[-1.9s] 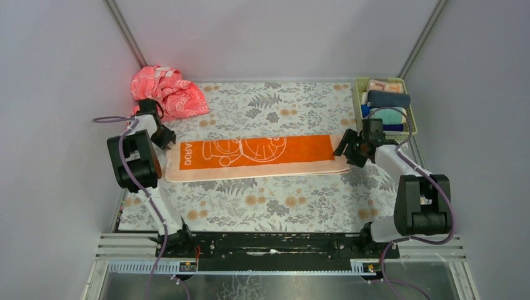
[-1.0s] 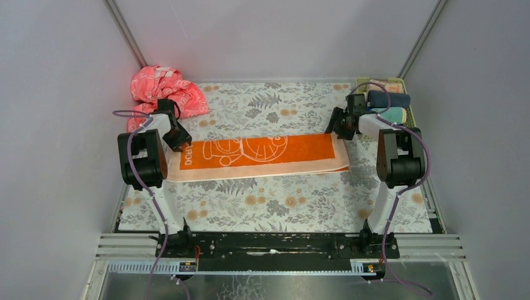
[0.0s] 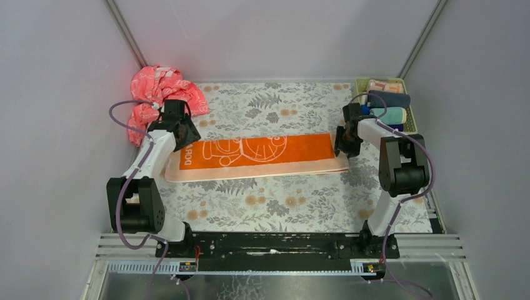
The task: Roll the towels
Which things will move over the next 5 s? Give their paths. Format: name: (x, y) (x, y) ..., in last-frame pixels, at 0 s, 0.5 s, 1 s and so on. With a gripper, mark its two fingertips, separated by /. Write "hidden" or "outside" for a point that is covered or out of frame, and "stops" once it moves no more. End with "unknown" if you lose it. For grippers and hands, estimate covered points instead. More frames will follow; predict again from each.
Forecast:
orange and peach towel: (258, 157) (259, 157) (295, 148) (290, 150) (276, 152) (268, 152) (265, 155) (265, 155) (268, 154) stops
robot's left gripper: (182, 146)/(194, 139) (181, 146)/(195, 139) (181, 146)/(196, 138) (189, 148)/(204, 140) (196, 151)/(210, 144) (202, 155)/(214, 148) (206, 156)/(215, 150) (207, 156)/(217, 151) (216, 153)/(226, 148) (225, 163)/(232, 160) (228, 167)/(231, 165)
robot's right gripper: (337, 155)/(347, 157) (340, 155)/(340, 155) (377, 119)/(377, 119) (333, 119)/(333, 119) (273, 134)/(273, 134) (245, 140)/(245, 140) (238, 154)/(238, 154) (226, 154)/(234, 154) (268, 140)/(278, 141) (290, 148)/(300, 150) (292, 148)/(303, 149)

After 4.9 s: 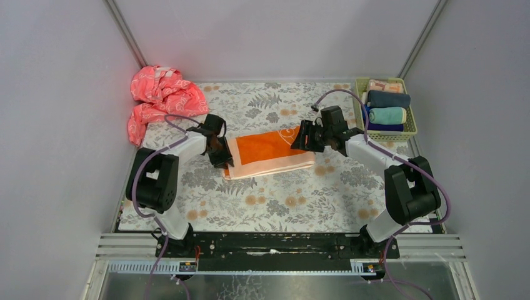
robot's left gripper: (227, 167)/(232, 164) (227, 161)/(228, 161) (222, 167)/(223, 167) (217, 160)/(225, 157) (226, 146)/(230, 143) (221, 147)/(224, 143) (223, 156)/(229, 151) (223, 165)/(228, 160) (213, 143)/(223, 137) (218, 159)/(227, 152) (232, 141)/(241, 135)
robot's right gripper: (292, 147)/(302, 148) (293, 148)/(304, 149) (296, 161)/(306, 162) (295, 148)/(306, 150) (288, 124)/(298, 126) (295, 130)/(303, 134) (282, 141)/(288, 143) (288, 161)/(294, 163) (279, 154)/(290, 153) (290, 142)/(300, 140) (280, 178)/(287, 177)

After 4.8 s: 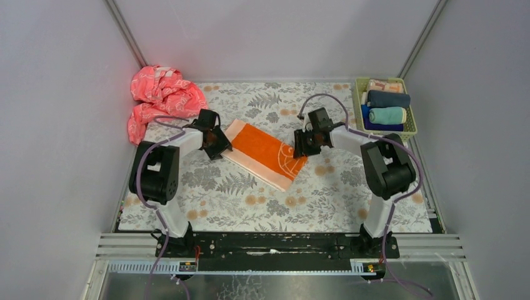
robot's left gripper: (221, 156)/(230, 149) (248, 131)/(258, 127) (240, 131)/(251, 126) (256, 148)/(266, 145) (249, 136)/(260, 131) (228, 157)/(239, 150) (228, 172)/(238, 166) (230, 170)/(239, 164) (222, 177)/(234, 167) (231, 178)/(240, 168) (232, 175)/(237, 170)
robot's right gripper: (294, 157)/(301, 156) (270, 184)/(280, 183) (268, 173)/(278, 171) (266, 188)/(274, 187) (259, 175)/(270, 170) (255, 181)/(263, 171) (257, 184)/(262, 174) (258, 182)/(260, 178) (256, 181)/(256, 181) (254, 185)/(254, 185) (253, 185)/(253, 185)

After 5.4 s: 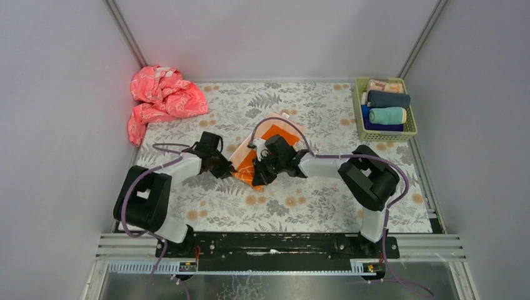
robot's left gripper: (232, 172)/(234, 170) (225, 169)/(230, 165) (223, 169)/(230, 165) (220, 168)/(229, 163) (218, 180)/(228, 169) (231, 173)/(236, 165) (235, 168)/(238, 163) (234, 167)/(237, 163) (234, 167)/(237, 162) stops
robot's right gripper: (253, 183)/(253, 183) (254, 180)/(254, 180) (256, 183)/(256, 183) (259, 183)/(259, 183) (260, 183)/(260, 183) (260, 183)/(260, 183) (260, 182)/(261, 182) (257, 173)/(264, 169) (246, 184)/(253, 176) (256, 180)/(263, 172) (256, 181)/(264, 171)

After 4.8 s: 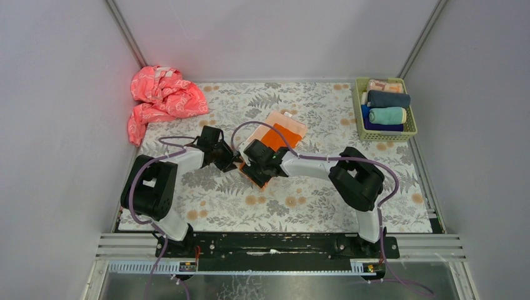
orange and peach towel: (270, 148) (270, 148) (270, 147) (270, 146) (270, 145) (271, 145) (272, 145) (272, 144) (271, 145) (263, 154) (259, 158)
robot's left gripper: (236, 165)/(241, 160) (236, 166)/(240, 161) (233, 167)/(240, 160) (231, 165)/(241, 155) (236, 166)/(243, 158) (237, 165)/(244, 158) (237, 164)/(244, 157) (237, 163)/(244, 156) (236, 163)/(244, 155) (224, 162)/(235, 151) (227, 170)/(239, 159)
robot's right gripper: (257, 182)/(264, 173) (253, 180)/(260, 170) (256, 181)/(256, 181) (260, 172)/(260, 172) (264, 174)/(264, 174) (263, 168)/(271, 164) (254, 178)/(261, 168) (259, 177)/(266, 167) (262, 171)/(262, 170) (250, 185)/(250, 185) (254, 183)/(254, 183)

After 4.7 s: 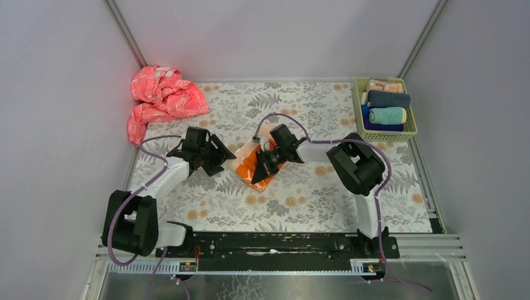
robot's left gripper: (224, 167)/(235, 156) (233, 167)/(240, 161) (236, 166)/(238, 164) (236, 166)/(238, 164) (235, 166)/(238, 164) (233, 166)/(238, 163) (221, 166)/(232, 156) (225, 172)/(236, 162) (231, 168)/(239, 161) stops
robot's right gripper: (253, 183)/(253, 183) (254, 182)/(254, 182) (258, 173)/(262, 171) (249, 181)/(256, 171) (255, 189)/(261, 177) (258, 183)/(259, 180) (250, 182)/(250, 182) (253, 182)/(253, 182) (254, 178)/(257, 178) (255, 176)/(266, 168) (248, 186)/(258, 171)

